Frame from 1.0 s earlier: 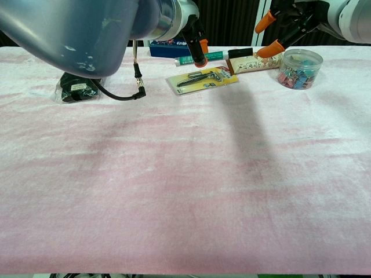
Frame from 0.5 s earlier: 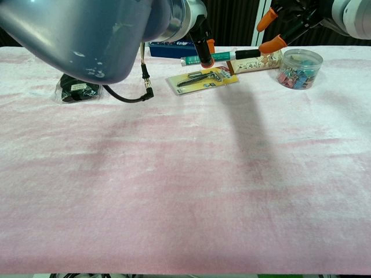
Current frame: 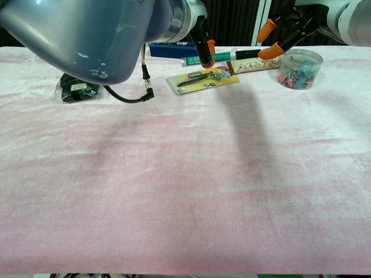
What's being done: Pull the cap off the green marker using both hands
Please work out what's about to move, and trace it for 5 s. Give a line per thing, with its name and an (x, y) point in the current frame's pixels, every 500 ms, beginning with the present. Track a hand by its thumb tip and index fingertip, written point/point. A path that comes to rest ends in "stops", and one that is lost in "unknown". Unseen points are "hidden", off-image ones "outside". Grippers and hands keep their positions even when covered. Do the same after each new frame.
green marker: (212, 58) (210, 56) (211, 56) (213, 57) (212, 56) (201, 59) (164, 81) (157, 110) (156, 129) (155, 134) (155, 134)
black marker cap: (248, 54) (247, 52) (248, 52) (250, 52) (255, 47) (269, 51) (267, 84) (249, 114) (250, 133) (252, 137) (252, 137)
left robot hand: (209, 64)/(212, 53) (208, 61)/(210, 51) (209, 61)/(211, 50) (210, 62)/(213, 52) (208, 62)/(210, 51) (195, 65)/(198, 54) (157, 87)/(162, 76) (149, 115)/(156, 106) (150, 135)/(157, 122) (145, 121)/(160, 82) (140, 83)/(158, 39)
right robot hand: (259, 55)/(259, 41) (254, 57)/(255, 46) (254, 55)/(256, 46) (256, 55)/(257, 47) (261, 50)/(264, 43) (275, 55)/(278, 47) (273, 88)/(276, 80) (255, 118)/(257, 111) (252, 135)/(253, 105) (259, 136)/(263, 92) outside

